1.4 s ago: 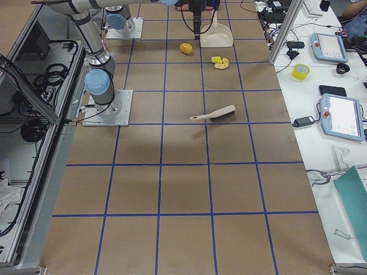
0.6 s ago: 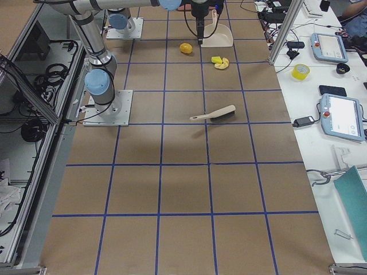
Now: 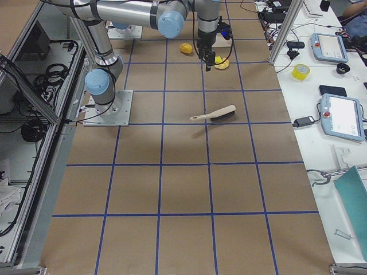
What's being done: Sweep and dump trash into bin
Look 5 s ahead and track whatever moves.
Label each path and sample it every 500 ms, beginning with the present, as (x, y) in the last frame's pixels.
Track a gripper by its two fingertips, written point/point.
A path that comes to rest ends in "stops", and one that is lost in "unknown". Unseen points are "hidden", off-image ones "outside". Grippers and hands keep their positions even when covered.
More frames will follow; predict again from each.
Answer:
cream hand brush with black bristles: (217, 115) (217, 115) (217, 115) (217, 115) (217, 115) (217, 115) (217, 115) (217, 113) (219, 108) (219, 96) (216, 80)
robot's left gripper: outside (219, 5)/(209, 9) (225, 12)/(213, 13) (223, 15)/(212, 16) (221, 19)/(210, 19) (220, 20)/(209, 20) (219, 21)/(209, 21) (216, 22)/(212, 22) stops
robot's right gripper: (201, 59)/(207, 70) (203, 83)/(213, 94) (200, 96)/(209, 108) (198, 104)/(207, 116) (197, 110)/(205, 122) (198, 114)/(205, 124) (199, 115)/(204, 122) (200, 117)/(202, 121) (201, 113)/(203, 116) (204, 95)/(205, 99) (200, 77)/(201, 80)

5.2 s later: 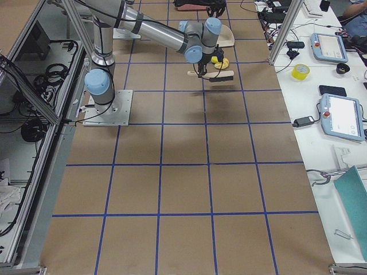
cream hand brush with black bristles: (215, 75) (214, 70) (213, 65) (211, 56) (209, 46) (208, 36) (209, 34) (208, 39) (205, 43) (194, 42) (183, 42)
beige dustpan: (217, 34) (217, 35) (216, 35) (216, 36) (216, 36) (216, 36) (216, 35) (210, 30) (203, 26) (196, 27) (189, 27)
orange-yellow oval lump: hidden hidden (186, 49) (184, 46) (183, 43) (181, 40) (181, 40) (181, 40) (181, 40) hidden hidden
yellow sponge piece: (216, 60) (216, 59) (216, 58) (217, 53) (218, 47) (218, 41) (218, 40) (211, 33) (203, 27) (196, 27) (188, 28)
curved golden bread piece: (222, 64) (223, 62) (223, 61) (223, 55) (224, 48) (224, 41) (224, 40) (218, 35) (211, 31) (203, 31) (196, 32)
robot's left gripper: (215, 22)/(211, 22) (215, 22)/(211, 22) (215, 22)/(211, 22) (215, 22)/(211, 22) (215, 22)/(211, 22) (215, 22)/(211, 22) (215, 21)/(211, 21) (214, 17)/(210, 16) (204, 13)/(201, 12) (192, 13)/(189, 13) (187, 14)/(183, 14)
robot's right gripper: (199, 74)/(199, 77) (197, 67)/(198, 69) (198, 63)/(198, 66) (198, 55)/(198, 57) (196, 45)/(196, 47) (193, 34)/(193, 37) (193, 32)/(193, 35) (197, 34)/(196, 36) (190, 39)/(189, 41) (177, 36)/(176, 38) (167, 35)/(166, 37)

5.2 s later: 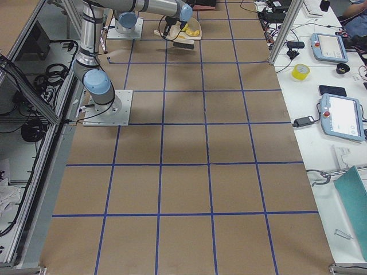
cream hand brush with black bristles: (179, 41) (179, 38) (179, 34) (181, 32) (183, 32) (192, 37) (206, 47) (212, 66) (217, 85) (222, 103) (222, 109)
beige dustpan: (187, 27) (186, 27) (186, 27) (187, 27) (189, 25) (196, 16) hidden hidden hidden hidden hidden
curved golden bread piece: (193, 33) (193, 33) (194, 34) (194, 33) (195, 30) (201, 19) hidden hidden hidden hidden hidden
robot's left gripper: (187, 15)/(183, 14) (186, 15)/(182, 15) (186, 16)/(182, 15) (187, 15)/(183, 14) (188, 14)/(185, 13) (192, 7)/(188, 7) outside outside outside outside outside
robot's right gripper: (165, 36)/(164, 38) (160, 35)/(159, 37) (163, 30)/(162, 32) (166, 22)/(165, 25) (167, 26)/(166, 28) (176, 30)/(175, 33) (189, 44)/(188, 46) (200, 71)/(199, 74) (203, 91)/(204, 94) (204, 104)/(204, 107) (204, 108)/(205, 112)

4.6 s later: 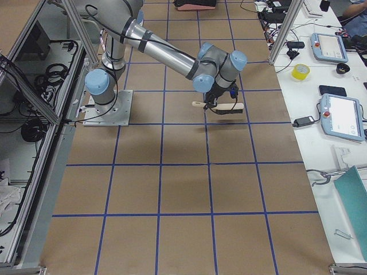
beige dustpan: hidden hidden hidden hidden hidden (222, 21) (221, 25) (219, 30) stops
robot's left gripper: outside outside outside outside outside (222, 8)/(218, 8) (220, 18)/(216, 18) (220, 20)/(215, 20) (224, 17)/(213, 17) (222, 9)/(210, 10) (215, 3)/(205, 8)
robot's right gripper: (204, 105)/(204, 109) (204, 109)/(205, 112) (204, 111)/(205, 114) (204, 111)/(205, 114) (204, 111)/(204, 115) (204, 108)/(205, 117) (205, 105)/(206, 116) (207, 89)/(209, 102) (207, 67)/(208, 79) (204, 49)/(205, 61) (200, 43)/(201, 55)

